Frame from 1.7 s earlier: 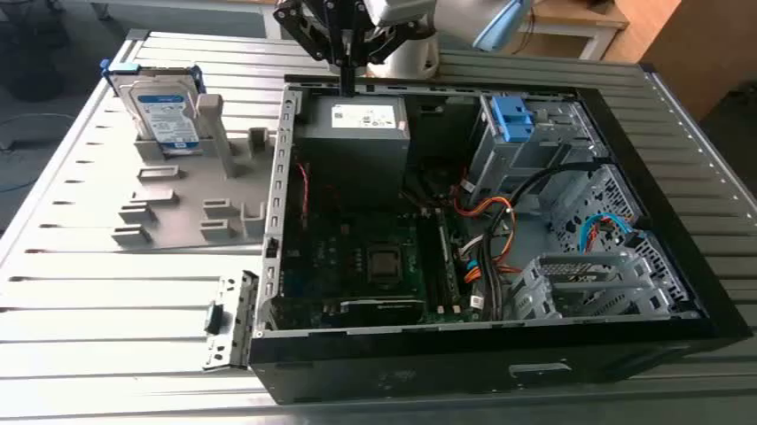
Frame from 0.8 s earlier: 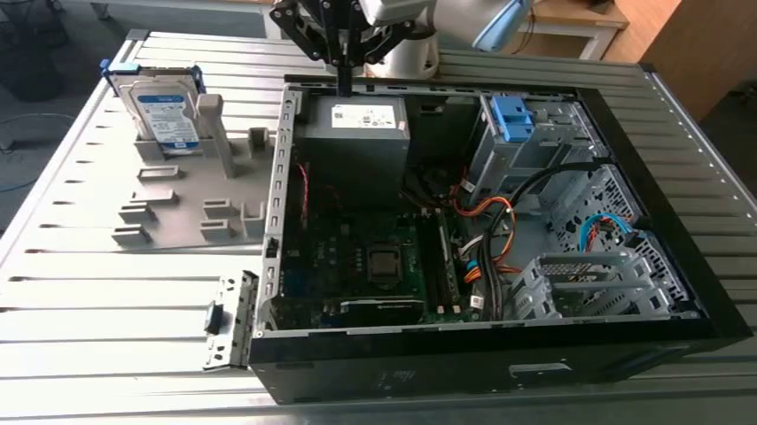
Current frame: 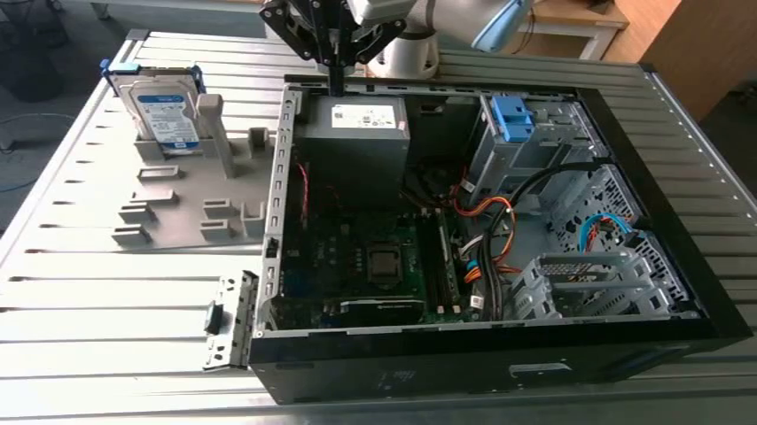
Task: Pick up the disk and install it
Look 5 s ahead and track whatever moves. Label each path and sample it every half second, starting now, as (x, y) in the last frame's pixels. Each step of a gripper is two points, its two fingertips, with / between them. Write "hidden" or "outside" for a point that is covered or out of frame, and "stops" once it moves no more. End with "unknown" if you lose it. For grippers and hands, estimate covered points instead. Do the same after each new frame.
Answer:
gripper: (341, 94)/(340, 94) (338, 94)/(337, 94) (336, 94)/(335, 94) (332, 94)/(331, 94) (327, 93)/(327, 93) (323, 93)/(322, 93) (319, 93)/(319, 93) (315, 93)/(314, 93) (310, 93)/(310, 93) (306, 93)/(305, 92) (301, 92)/(300, 92)

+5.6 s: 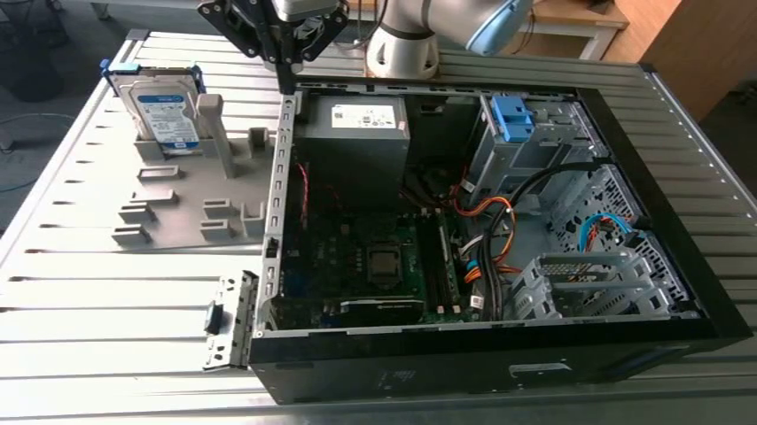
gripper: (293, 92)/(292, 92) (287, 92)/(286, 92) (281, 92)/(281, 92) (275, 91)/(274, 91) (269, 91)/(268, 91) (264, 91)/(264, 91) (260, 91)/(260, 91) (257, 91)/(256, 91) (252, 91)/(252, 91) (248, 91)/(247, 91) (243, 91)/(243, 91)

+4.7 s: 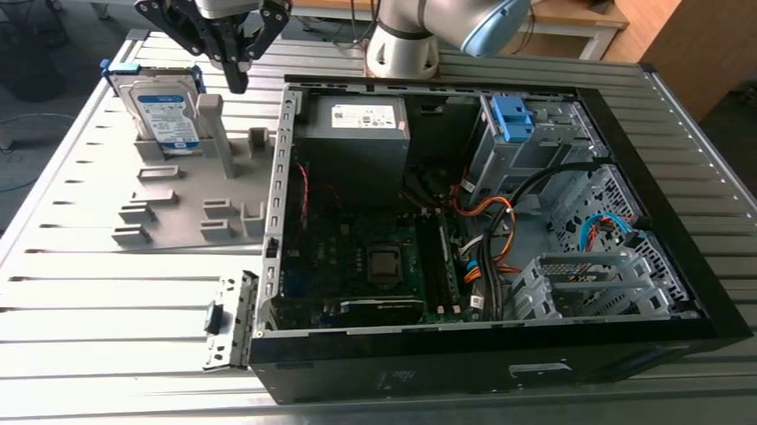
gripper: (246, 91)/(245, 91) (242, 91)/(241, 91) (238, 91)/(237, 91) (234, 91)/(234, 91) (231, 91)/(230, 91) (227, 91)/(226, 91) (223, 91)/(222, 91) (218, 90)/(217, 90) (212, 88)/(212, 88) (208, 86)/(207, 86) (200, 84)/(200, 84)

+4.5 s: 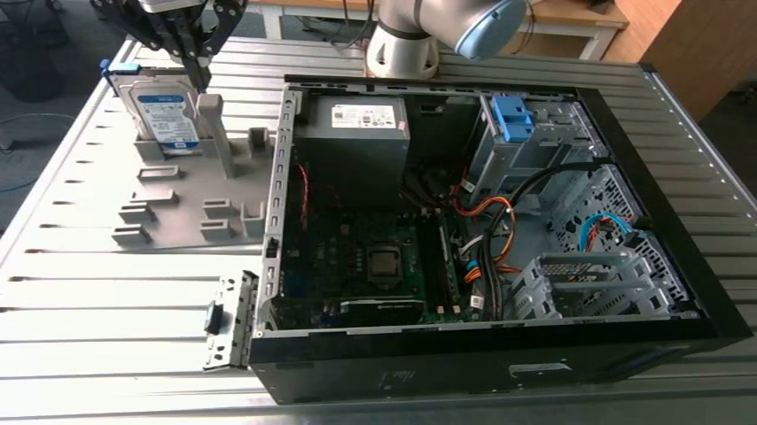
gripper: (208, 86)/(207, 86) (200, 84)/(200, 84) (193, 84)/(193, 84) (186, 84)/(186, 84) (179, 84)/(178, 84) (172, 84)/(171, 84) (166, 84)/(165, 84) (160, 84)/(160, 84) (154, 84)/(154, 84) (148, 84)/(148, 84) (142, 85)/(141, 84)

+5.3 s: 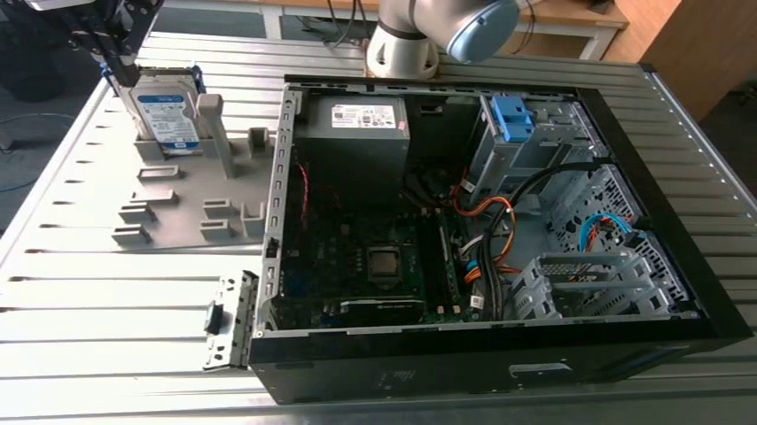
gripper: (138, 85)/(137, 85) (132, 85)/(131, 85) (125, 85)/(125, 85) (119, 85)/(118, 85) (112, 85)/(112, 85) (106, 86)/(106, 85) (99, 86)/(99, 86) (92, 86)/(91, 86) (84, 86)/(84, 86) (77, 86)/(77, 86) (70, 86)/(70, 86)

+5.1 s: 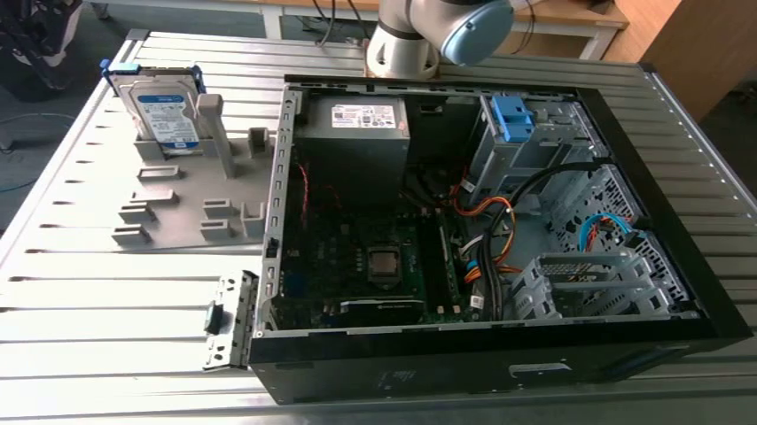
gripper: (69, 86)/(68, 86) (62, 86)/(61, 86) (55, 86)/(55, 86) (48, 86)/(48, 86) (42, 85)/(41, 85) (35, 84)/(34, 84) (28, 83)/(27, 83) (20, 81)/(19, 81) (22, 80)/(22, 80) (36, 80)/(36, 80) (54, 84)/(53, 84)

